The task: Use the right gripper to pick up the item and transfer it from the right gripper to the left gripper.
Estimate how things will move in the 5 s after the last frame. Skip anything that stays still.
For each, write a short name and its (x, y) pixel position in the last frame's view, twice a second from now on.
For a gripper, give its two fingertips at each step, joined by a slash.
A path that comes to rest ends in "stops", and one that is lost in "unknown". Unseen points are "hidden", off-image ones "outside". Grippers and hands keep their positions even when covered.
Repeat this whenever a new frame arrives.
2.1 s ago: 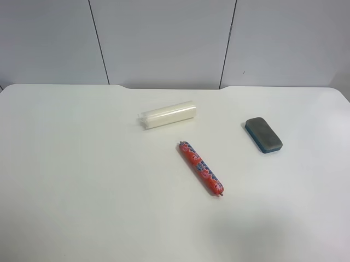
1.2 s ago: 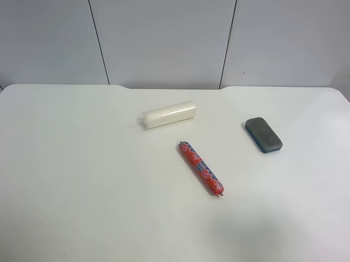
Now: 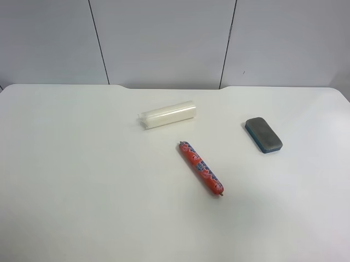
gray and blue board eraser: (264, 135) (264, 135) (264, 135) (264, 135) (264, 135) (264, 135) (264, 135) (264, 135) (267, 129) (260, 116) (227, 118)
right gripper: outside outside outside (267, 129)/(305, 124) (261, 134)/(295, 130) (256, 141)/(288, 136) (255, 147)/(285, 140) (257, 149)/(282, 143) (264, 142)/(283, 136) (257, 131)/(277, 124) (228, 135)/(246, 127)

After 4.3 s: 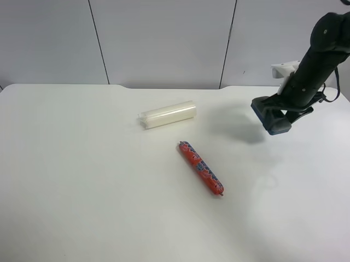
gray and blue board eraser: (271, 115) (239, 117) (207, 119) (175, 125) (148, 146) (118, 156) (92, 151) (72, 135) (56, 119) (45, 113) (43, 111)
left gripper: outside outside outside outside (33, 139)/(0, 169) (47, 117)/(10, 151) (58, 92)/(26, 139) (60, 88)/(30, 138) (60, 88)/(30, 137) (57, 93)/(32, 135) (52, 95)/(33, 115)
right gripper: (267, 129)/(288, 123) (238, 134)/(257, 126) (209, 138)/(226, 129) (182, 147)/(196, 135) (161, 172)/(175, 155) (137, 185)/(152, 166) (112, 185)/(129, 163) (94, 170)/(112, 148) (79, 155)/(98, 134) (70, 152)/(90, 129) (69, 150)/(89, 127)

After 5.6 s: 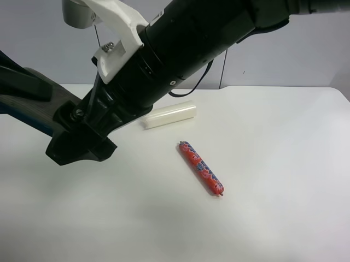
gray and blue board eraser: (42, 108) (46, 108) (47, 108) (45, 111) (42, 116) (42, 116) (42, 117) (42, 117) (42, 118) (42, 117) (50, 117)
left gripper: (51, 93)/(33, 109) (51, 92)/(33, 108) (51, 93)/(33, 109) (50, 96)/(31, 112) (48, 101)/(30, 116) (48, 101)/(30, 116) (48, 102)/(30, 117) (48, 103)/(30, 117) (48, 103)/(30, 118) (48, 102)/(30, 117) (55, 104)/(38, 117)
right gripper: (52, 159)/(87, 115) (132, 175)/(155, 111) (208, 214)/(222, 137) (270, 261)/(280, 198) (317, 261)/(322, 218) (345, 261)/(343, 201) outside outside outside outside outside

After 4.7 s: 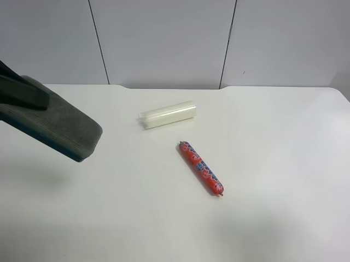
gray and blue board eraser: (42, 116) (57, 118) (71, 120) (76, 126) (78, 135) (82, 143) (84, 146) stops
left gripper: (48, 102)/(30, 116) (61, 106)/(45, 118) (74, 111)/(60, 119) (80, 118)/(66, 125) (84, 125)/(63, 132) (89, 127)/(59, 137) (88, 112)/(52, 123) (74, 76)/(33, 85) (57, 64)/(12, 71) outside outside

